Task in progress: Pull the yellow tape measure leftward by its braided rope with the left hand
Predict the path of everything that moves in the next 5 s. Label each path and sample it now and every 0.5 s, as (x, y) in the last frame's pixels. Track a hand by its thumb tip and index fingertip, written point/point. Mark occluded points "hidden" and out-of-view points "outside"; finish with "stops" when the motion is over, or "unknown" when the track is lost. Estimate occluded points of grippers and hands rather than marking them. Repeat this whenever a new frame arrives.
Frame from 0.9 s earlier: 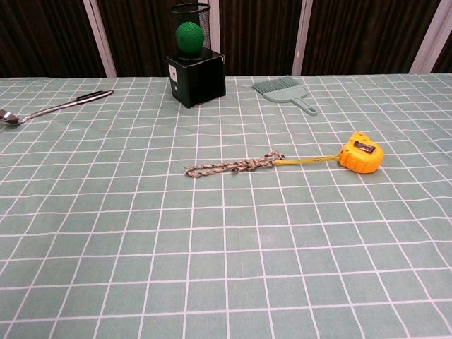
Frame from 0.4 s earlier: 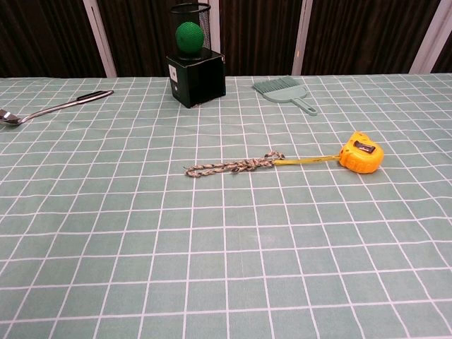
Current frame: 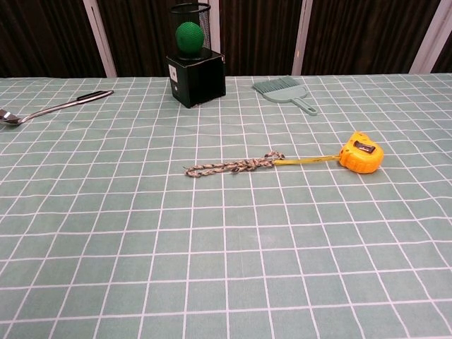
yellow tape measure: (360, 153) (360, 153) (360, 153) (360, 153) (360, 153) (360, 153) (360, 153) (360, 153) (360, 153) (350, 154) (305, 155)
braided rope: (238, 165) (238, 165) (238, 165) (238, 165) (238, 165) (238, 165) (238, 165) (238, 165) (238, 165) (227, 155) (179, 143)
left robot hand: outside outside (81, 142)/(109, 106) (159, 160)/(170, 144) (172, 167)/(180, 155) (184, 173)/(190, 164) (188, 175)/(192, 168) (188, 177)/(191, 170) (189, 174)/(191, 169) (173, 156)/(176, 152) (120, 135)/(124, 130)

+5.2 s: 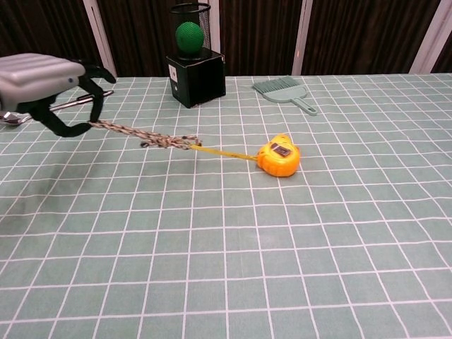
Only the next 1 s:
yellow tape measure: (278, 156) (179, 161) (95, 167)
braided rope: (150, 137) (45, 131) (4, 141)

